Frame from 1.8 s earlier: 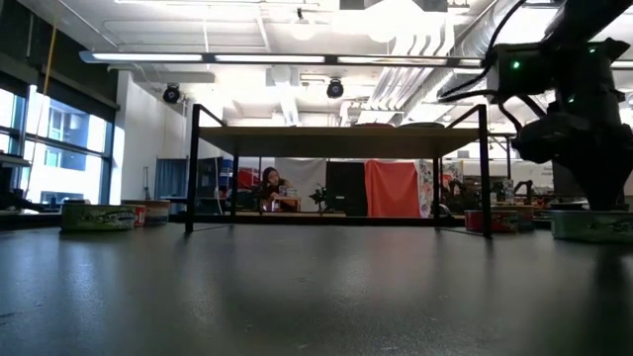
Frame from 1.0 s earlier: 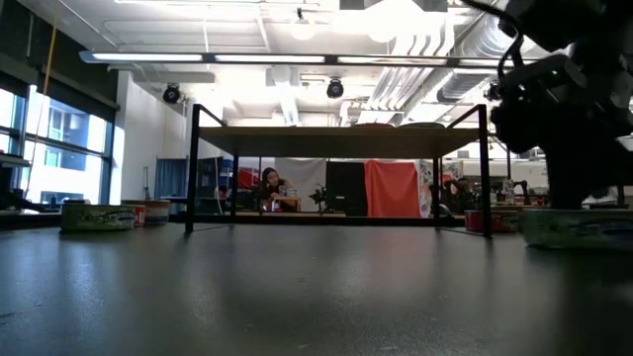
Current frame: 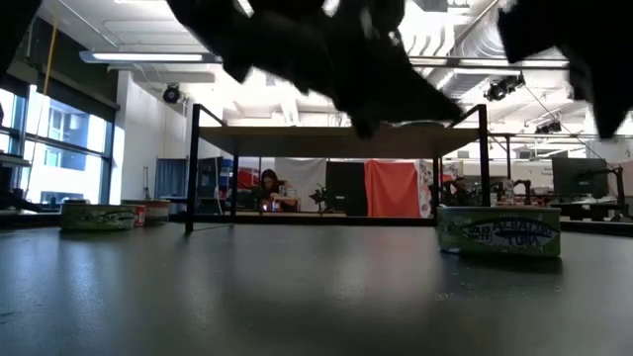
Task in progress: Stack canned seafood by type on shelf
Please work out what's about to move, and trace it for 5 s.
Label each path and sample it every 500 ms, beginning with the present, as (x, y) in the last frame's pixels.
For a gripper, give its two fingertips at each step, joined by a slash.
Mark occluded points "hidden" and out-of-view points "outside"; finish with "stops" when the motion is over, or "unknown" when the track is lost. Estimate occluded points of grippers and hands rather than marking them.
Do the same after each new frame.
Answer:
green albacore tuna can: (498, 231) (498, 232) (496, 232) (482, 209) (453, 196) (476, 197) (507, 197) (519, 198) (459, 135) (410, 81) (424, 101)
left gripper: (461, 118)/(463, 112) (471, 196)/(473, 191) (463, 209)/(465, 204) (448, 209)/(451, 203) (392, 239)/(397, 234) (315, 184)/(319, 180) (260, 75)/(264, 69) outside outside outside outside
right gripper: (607, 139)/(601, 134) (589, 221)/(581, 217) (547, 225)/(540, 222) (522, 176)/(515, 172) (468, 83)/(461, 80) outside (559, 164)/(492, 155) (536, 173)/(495, 164) (462, 122)/(453, 118) (412, 76)/(416, 76) (421, 99)/(425, 97)

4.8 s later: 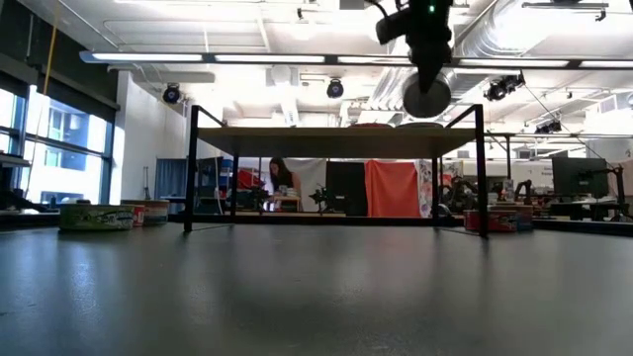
green albacore tuna can: (426, 96) (419, 108) (418, 108) (418, 109) (418, 111) stops
right gripper: (424, 93)/(428, 92) (416, 108)/(420, 106) (416, 109)/(420, 107) (415, 110)/(419, 108) (417, 114)/(421, 110) (421, 114)/(422, 109) (416, 93)/(411, 91) (407, 74)/(404, 71) outside outside outside

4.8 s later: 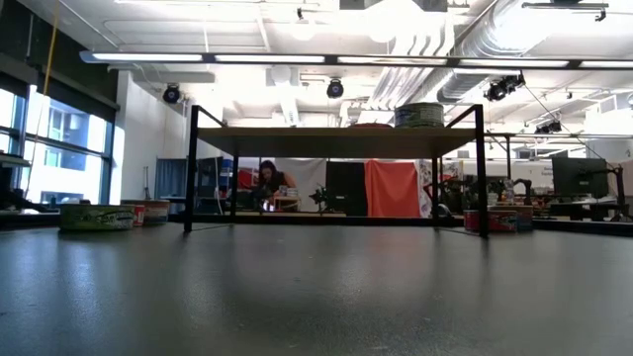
blue Wild Planet can: hidden hidden hidden hidden (306, 224) (305, 224) (308, 224) (291, 210) (269, 192) stops
left gripper: outside outside outside outside outside (258, 154)/(266, 145) (264, 184)/(272, 178) (228, 217)/(236, 210) (181, 251)/(189, 243) outside outside
right gripper: outside outside outside outside (393, 110)/(384, 104) (421, 207)/(412, 202) (390, 225)/(383, 220) (348, 144)/(340, 138) (303, 38)/(295, 32) (304, 61)/(285, 75) (306, 84)/(276, 118)

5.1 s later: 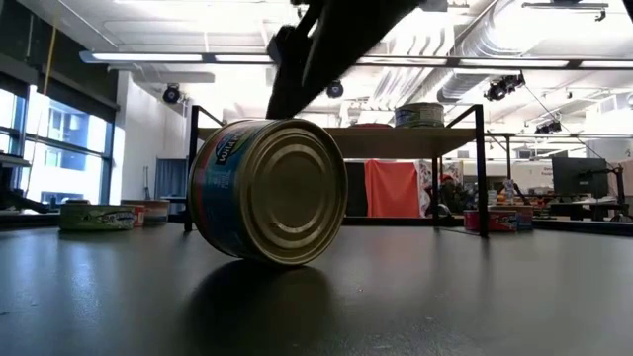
blue Wild Planet can: (269, 192) (249, 128) (229, 64) (257, 66) (310, 102) (322, 109) (322, 112) (322, 116) (322, 119) stops
right gripper: (307, 89)/(274, 127) (273, 62)/(261, 88) (240, 35)/(248, 50) (259, 59)/(269, 63) (307, 106)/(312, 102) (318, 117)/(323, 113) (318, 122)/(323, 117) (317, 126)/(322, 120) (310, 92)/(318, 106) (302, 48)/(313, 87) outside

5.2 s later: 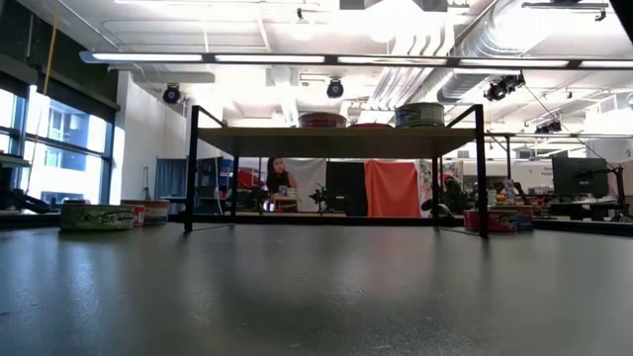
green albacore tuna can: hidden hidden hidden hidden (248, 243) (259, 244) (270, 244) (286, 242) (223, 202) (192, 190) (222, 213)
left gripper: outside outside outside outside (324, 208)/(334, 201) (265, 203)/(276, 195) (206, 198)/(217, 189) (209, 199)/(220, 190) (176, 235)/(186, 226) (152, 222)/(162, 213) (159, 161)/(169, 152)
right gripper: outside (492, 66)/(497, 55) (511, 59)/(512, 49) (530, 52)/(527, 44) (550, 44)/(543, 38) (504, 135)/(494, 127) (457, 225)/(444, 216) (418, 247)/(406, 238) (344, 158)/(334, 149) (323, 118)/(313, 109) (354, 156)/(345, 147)

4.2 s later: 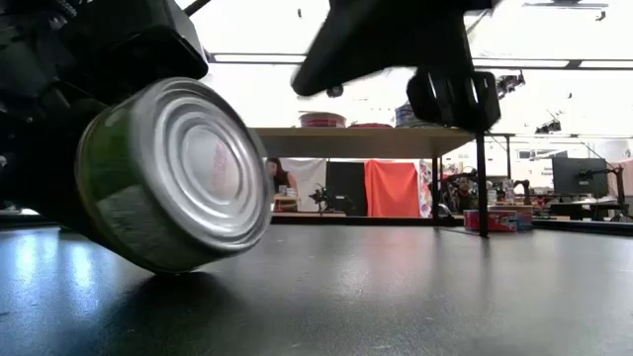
green albacore tuna can: (174, 176) (204, 199) (233, 222) (251, 236) (250, 231) (225, 196) (131, 199) (105, 251) (105, 263) (99, 262) (67, 201)
left gripper: (148, 259)/(158, 249) (155, 198)/(165, 189) (162, 137)/(171, 128) (187, 140)/(196, 133) (212, 202)/(222, 194) (177, 206)/(189, 197) (132, 231)/(144, 222) (99, 158)/(112, 147) (80, 168)/(93, 157) (59, 196)/(73, 186) (59, 200)/(73, 190)
right gripper: (304, 96)/(294, 86) (335, 134)/(326, 124) (367, 171)/(358, 163) (374, 213)/(364, 205) (348, 229)/(337, 220) (308, 151)/(300, 143) (267, 68)/(257, 58) (319, 32)/(386, 139) (326, 164)/(359, 225) (290, 296)/(268, 280) (180, 150)/(161, 131)

